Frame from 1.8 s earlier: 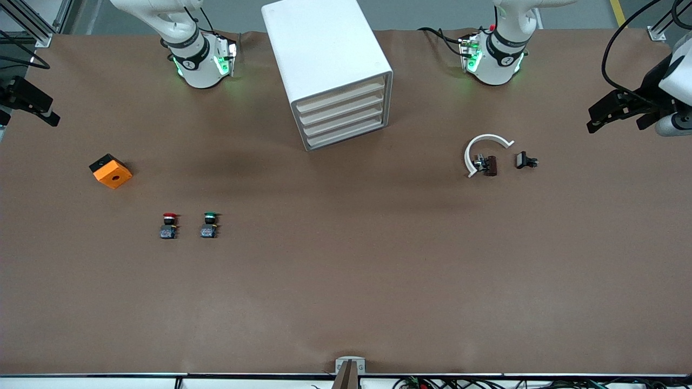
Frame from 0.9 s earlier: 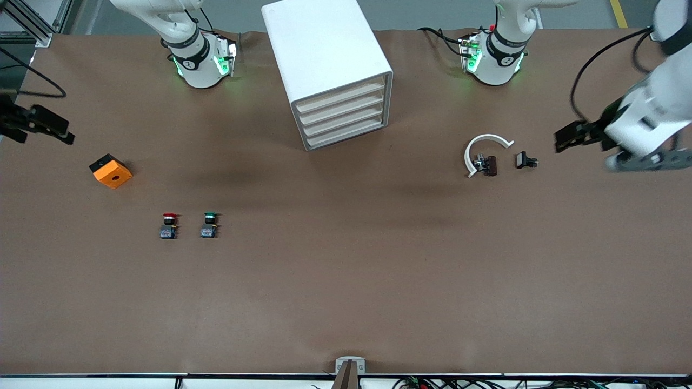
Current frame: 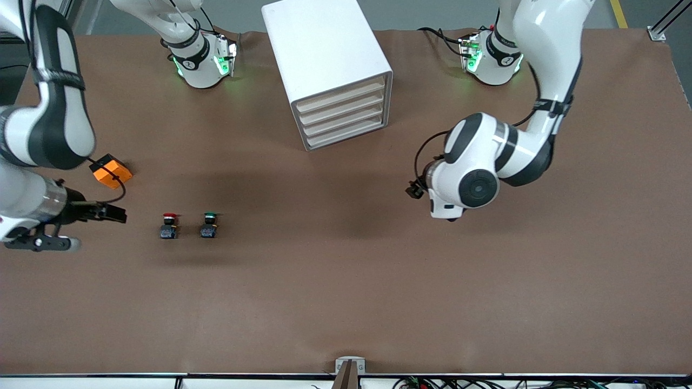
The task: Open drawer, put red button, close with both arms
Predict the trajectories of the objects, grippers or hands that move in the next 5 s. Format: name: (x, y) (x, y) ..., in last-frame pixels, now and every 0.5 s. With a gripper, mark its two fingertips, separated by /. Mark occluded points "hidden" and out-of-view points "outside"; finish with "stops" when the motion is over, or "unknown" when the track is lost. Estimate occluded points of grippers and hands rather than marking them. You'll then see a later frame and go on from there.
red push button: (169, 226) (169, 226) (169, 226) (169, 226) (169, 226) (169, 226) (168, 226) (164, 225) (174, 209) (254, 165) (323, 132)
white cabinet drawer: (330, 67) (330, 67) (330, 67) (330, 67) (330, 67) (330, 67) (330, 69) (334, 80) (342, 104) (348, 120) (349, 124)
robot's left gripper: (413, 183)/(436, 161) (376, 173)/(384, 145) (352, 160)/(351, 133) (344, 154)/(340, 129) (342, 134)/(340, 116) (339, 120)/(339, 110) (337, 112)/(336, 108) (340, 122)/(339, 118) (347, 142)/(347, 138) (354, 162)/(354, 158) (356, 180)/(352, 160)
robot's right gripper: (86, 217)/(122, 218) (115, 228)/(147, 230) (126, 231)/(157, 231) (138, 228)/(167, 227) (150, 232)/(178, 231) (152, 231)/(180, 231) (159, 233)/(177, 232) (160, 234)/(172, 234) (160, 219)/(173, 222) (247, 167)/(259, 175) (313, 135)/(323, 145)

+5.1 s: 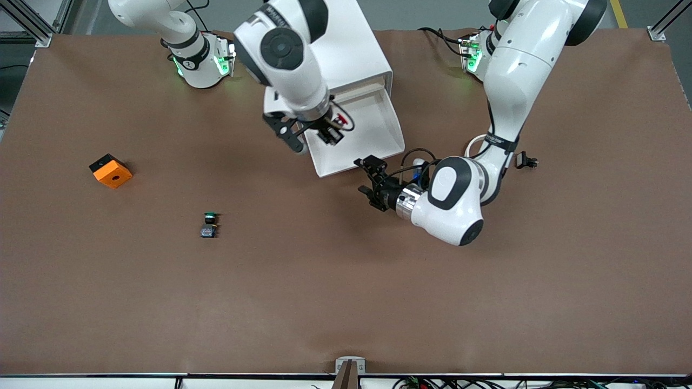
red push button: (335, 126) (360, 124) (363, 129) (361, 136) (360, 138) (360, 138) (360, 138) (354, 121) hidden hidden hidden
white cabinet drawer: (349, 124) (349, 124) (349, 124) (349, 124) (349, 124) (349, 124) (349, 124) (343, 107) (334, 80) (330, 68) (330, 67)
robot's left gripper: (359, 186)/(355, 163) (385, 212)/(381, 182) (426, 230)/(425, 196) (445, 230)/(463, 201) (392, 219)/(416, 199) (360, 207)/(385, 194) (350, 187)/(377, 178) (342, 156)/(369, 146) (332, 136)/(358, 126) (326, 126)/(352, 115) (335, 141)/(360, 129)
robot's right gripper: (324, 130)/(333, 140) (351, 123)/(360, 133) (349, 129)/(362, 143) (337, 134)/(359, 155) (281, 169)/(309, 186) (200, 201)/(234, 210) (132, 203)/(171, 203) (100, 195)/(141, 195) (83, 180)/(125, 182) (36, 158)/(80, 159) (17, 136)/(62, 138)

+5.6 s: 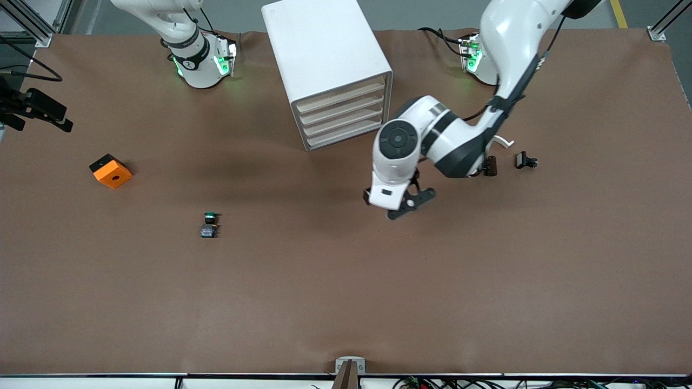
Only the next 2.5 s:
robot's left gripper: (375, 199)/(402, 184) (446, 232)/(477, 214) (513, 211)/(553, 197) (570, 167)/(613, 157) (582, 148)/(626, 140) (573, 133)/(618, 130)

